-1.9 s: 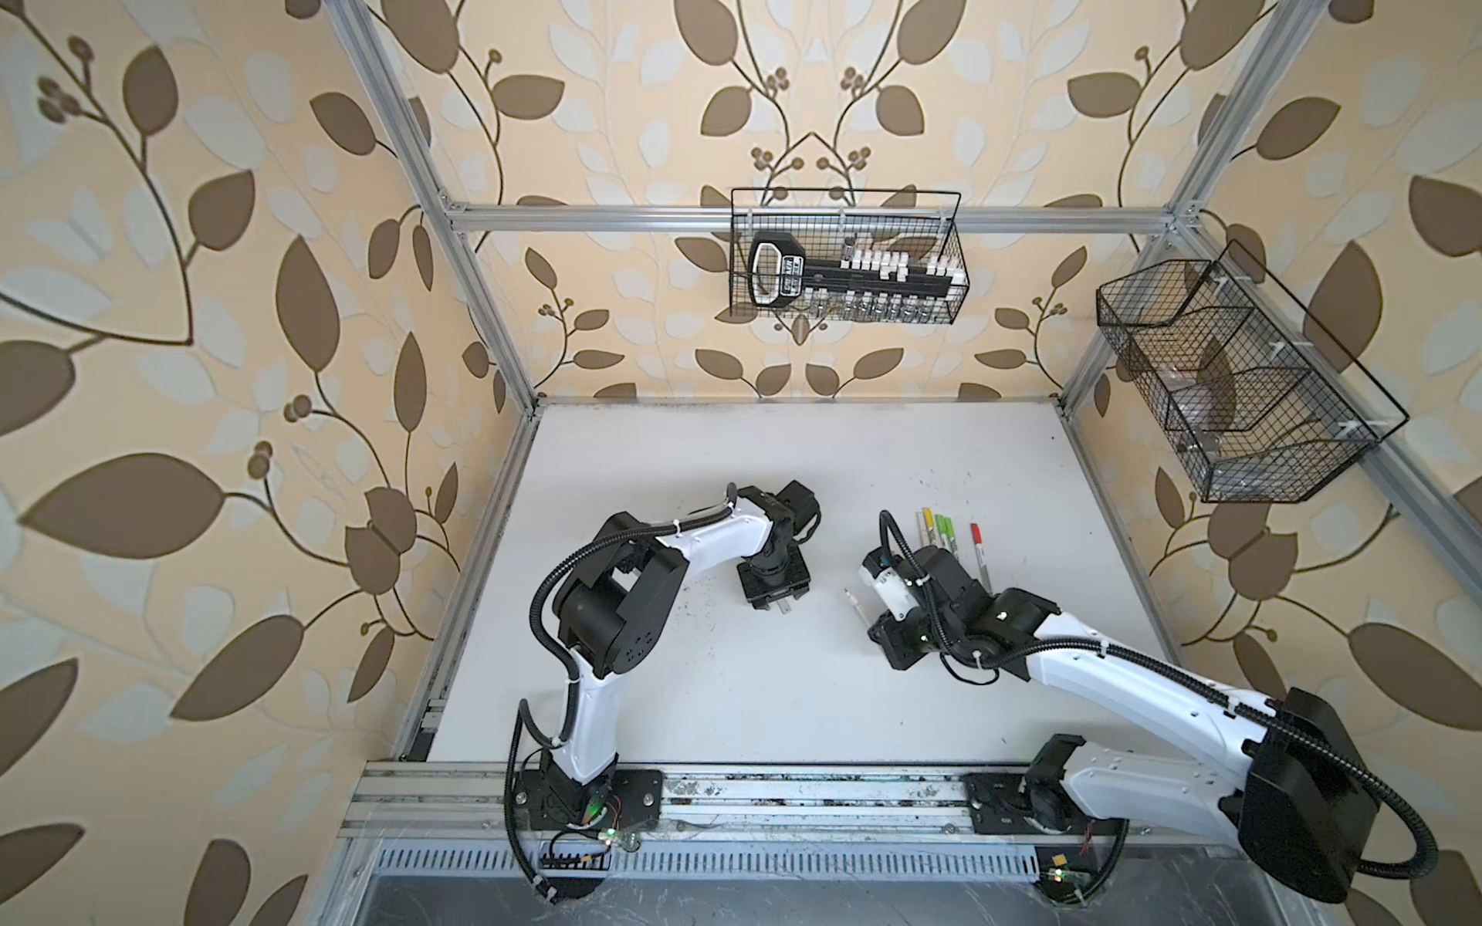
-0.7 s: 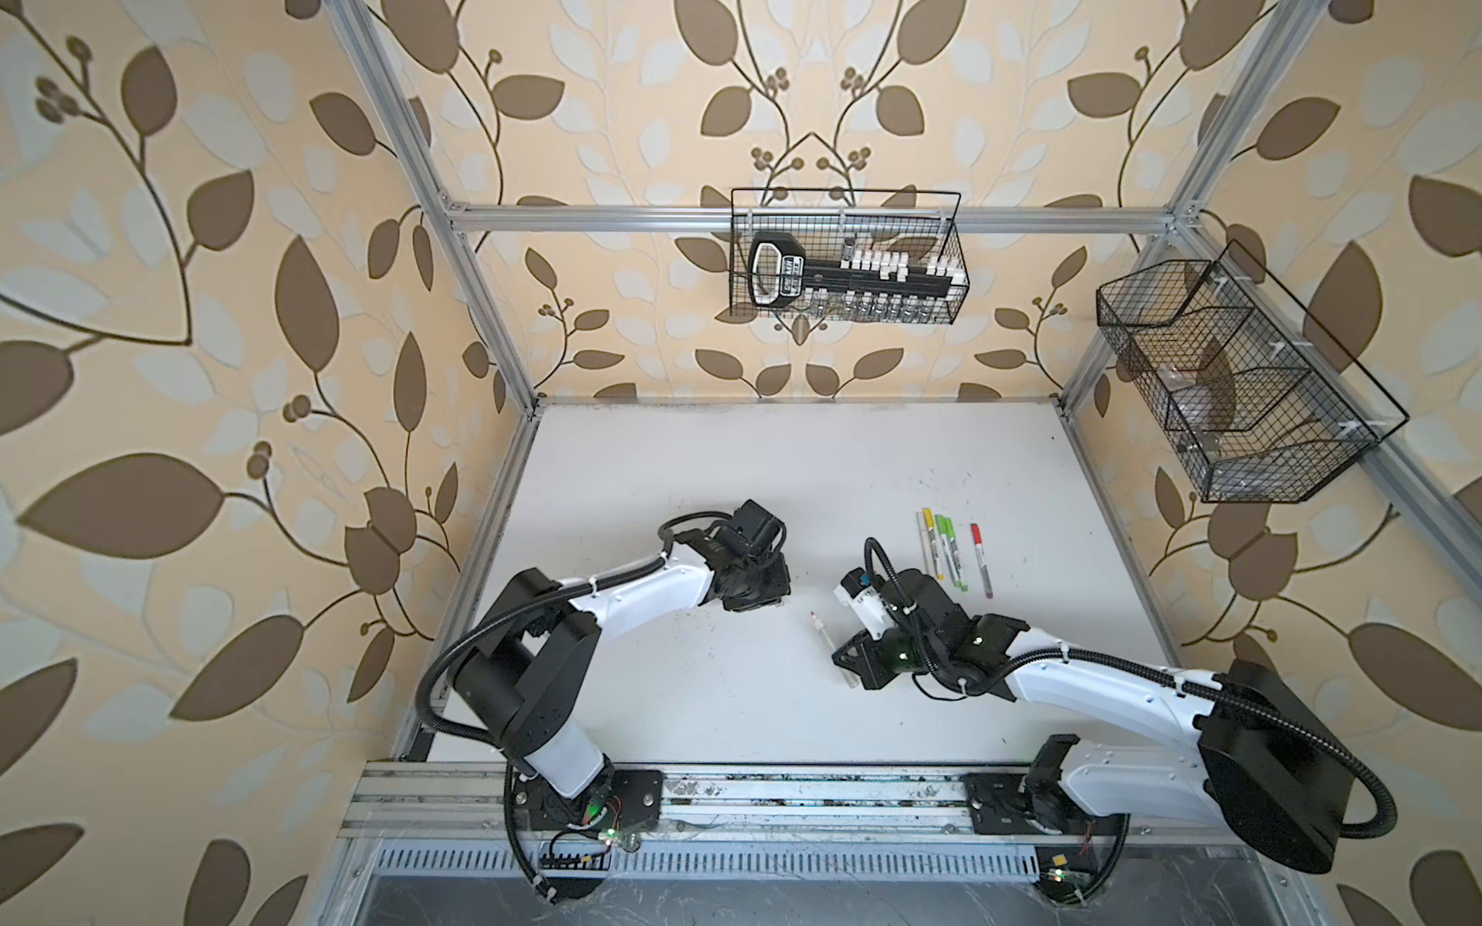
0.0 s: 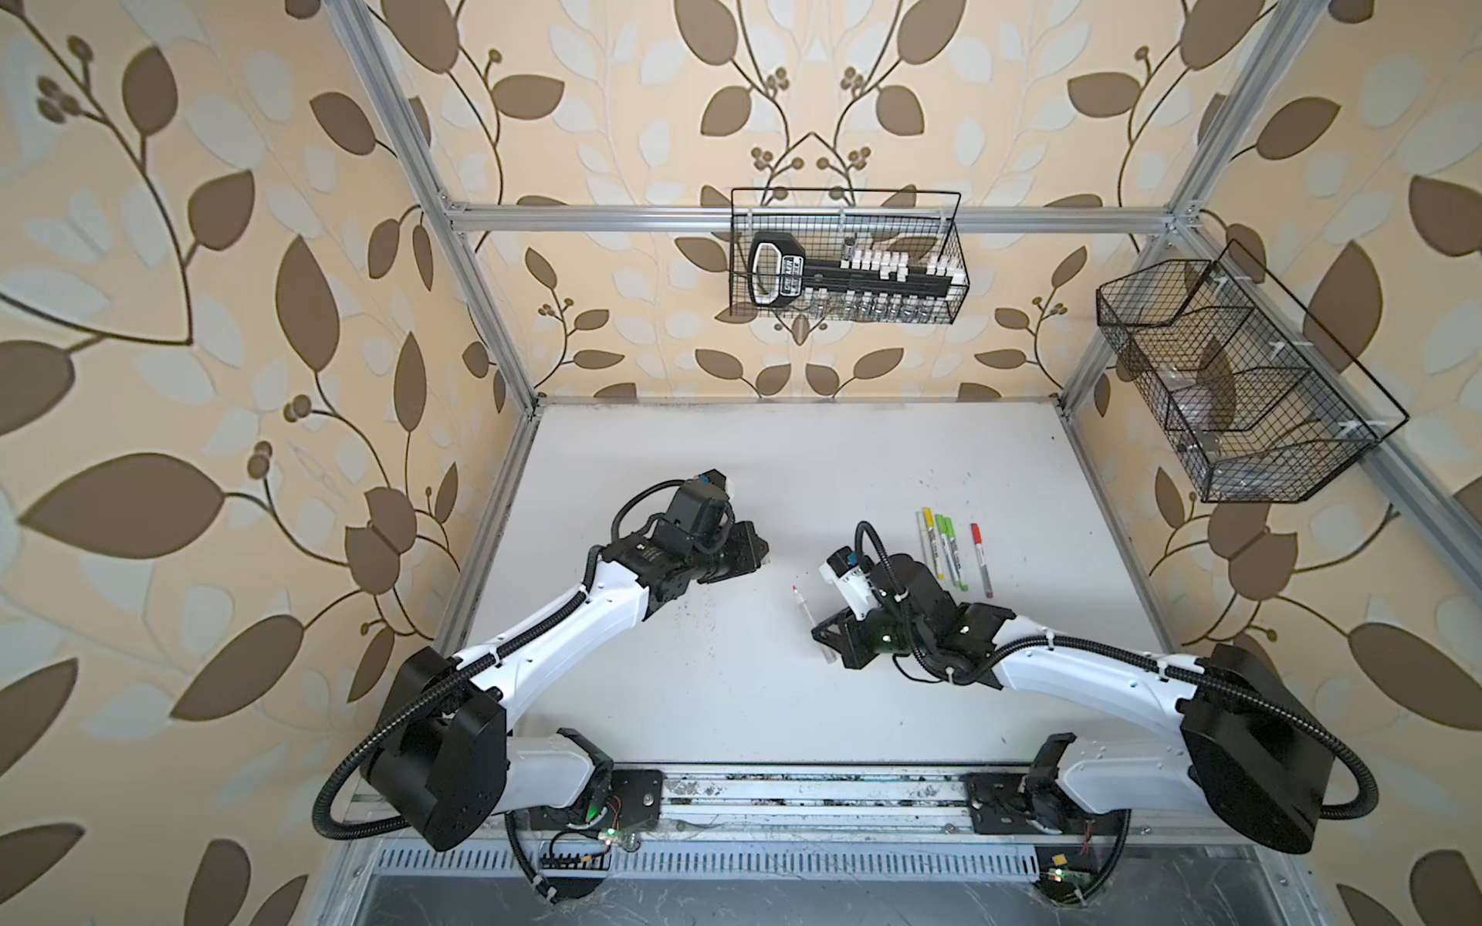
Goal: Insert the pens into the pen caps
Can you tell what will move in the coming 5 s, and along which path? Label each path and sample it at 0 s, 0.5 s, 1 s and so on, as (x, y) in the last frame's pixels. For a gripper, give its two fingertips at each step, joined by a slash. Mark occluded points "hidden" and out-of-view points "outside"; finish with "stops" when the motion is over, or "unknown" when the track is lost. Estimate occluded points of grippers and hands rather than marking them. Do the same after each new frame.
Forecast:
white pen: (813, 625) (793, 611) (784, 607) stops
robot's right gripper: (815, 635)/(817, 633) (796, 622)/(798, 620) (786, 618)/(788, 617) (784, 617)/(787, 616) (784, 616)/(786, 615) (784, 616)/(786, 615) (784, 615)/(786, 614) (787, 612)/(788, 610) stops

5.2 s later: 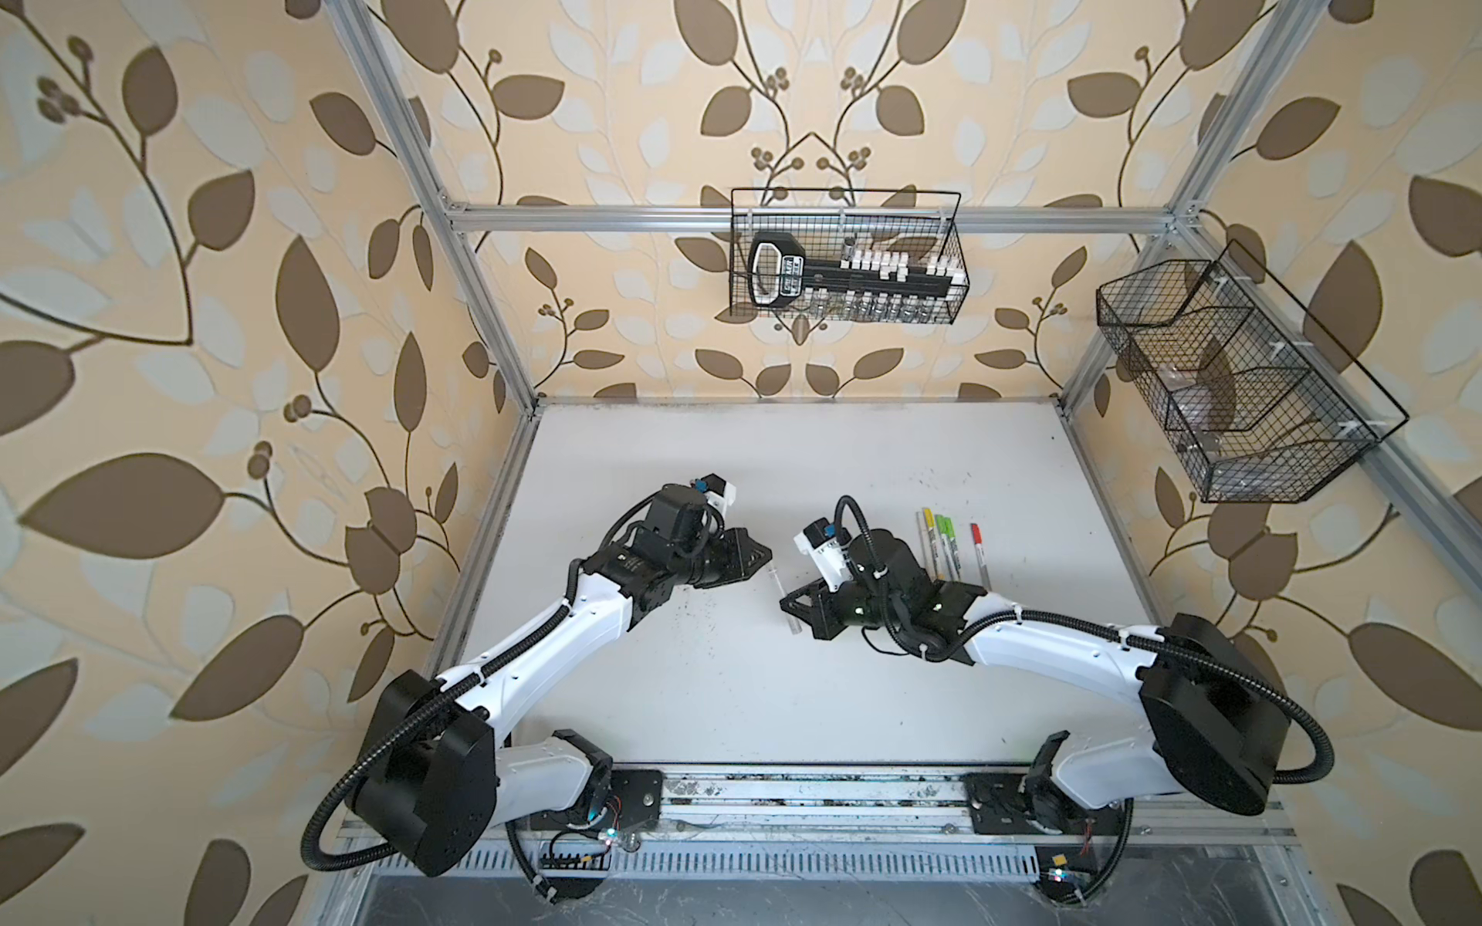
white pen: (783, 597) (786, 596) (790, 595) (804, 570) (862, 553) (909, 547) stops
translucent pen cap: (771, 560) (777, 560) (784, 560) (801, 536) (858, 522) (903, 521) (910, 521) (910, 521) hidden hidden (910, 521)
robot's left gripper: (766, 557)/(770, 556) (772, 555)/(777, 555) (780, 554)/(784, 554) (767, 584)/(803, 586) (737, 572)/(786, 574) (736, 580)/(784, 582) (737, 578)/(785, 581) (737, 580)/(785, 582) (719, 568)/(771, 571) (622, 544)/(684, 545) (558, 558)/(615, 543)
robot's right gripper: (784, 602)/(785, 601) (786, 597)/(788, 596) (788, 593)/(790, 592) (798, 572)/(800, 571) (868, 573)/(871, 573) (919, 549)/(921, 548) (920, 553)/(922, 552) (912, 554)/(928, 552) (901, 524)/(955, 515) (919, 527)/(976, 514) (955, 506)/(1016, 500)

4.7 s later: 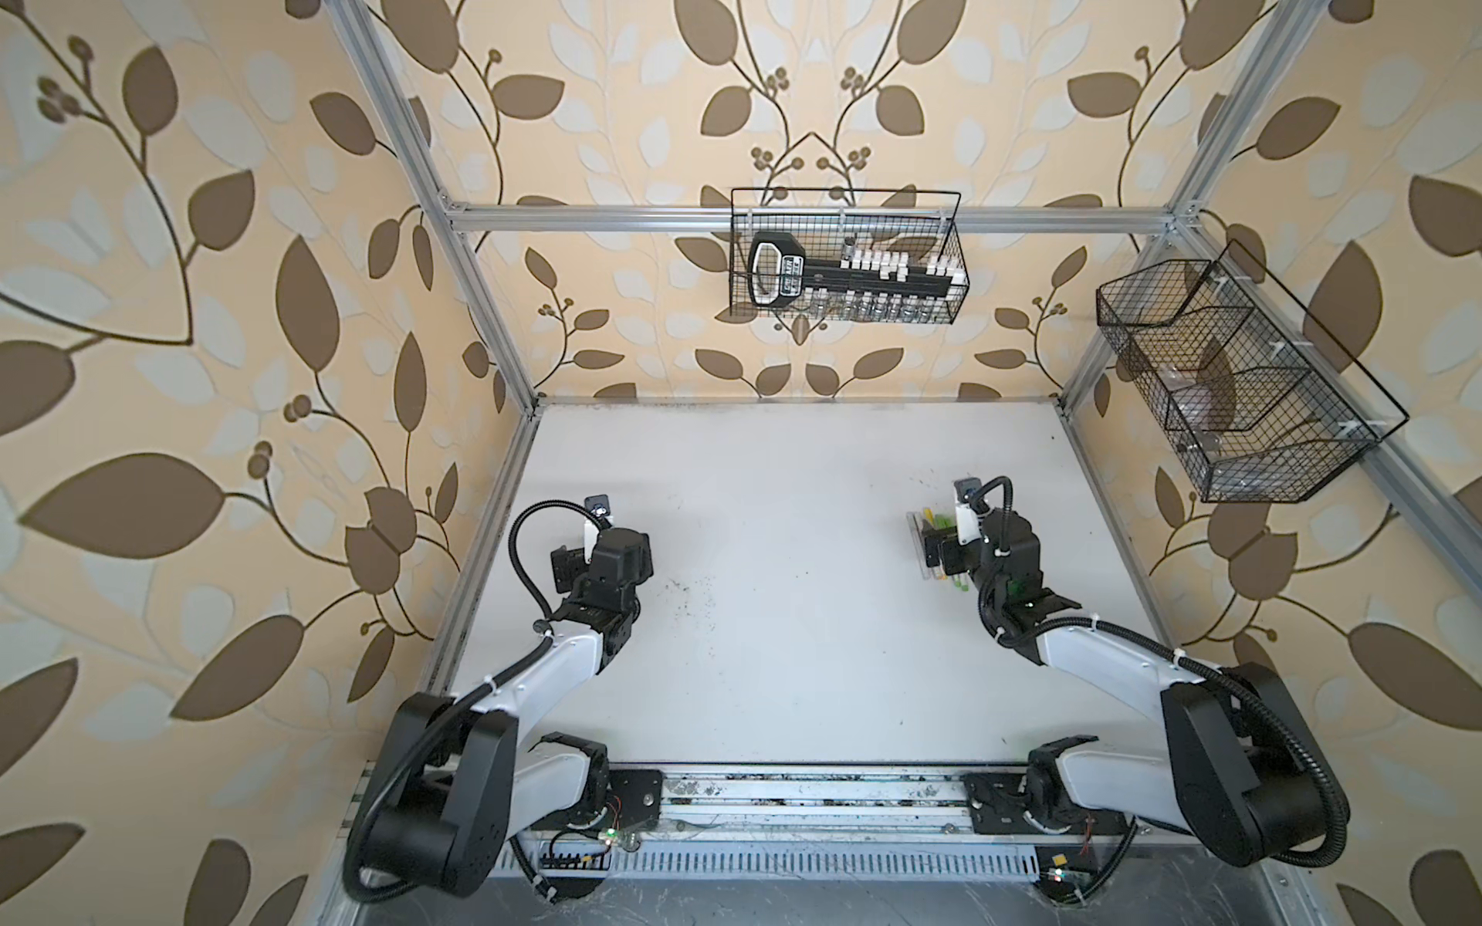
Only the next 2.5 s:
robot's right gripper: (925, 524)/(983, 510) (964, 510)/(1027, 508) (974, 536)/(1034, 541) stops

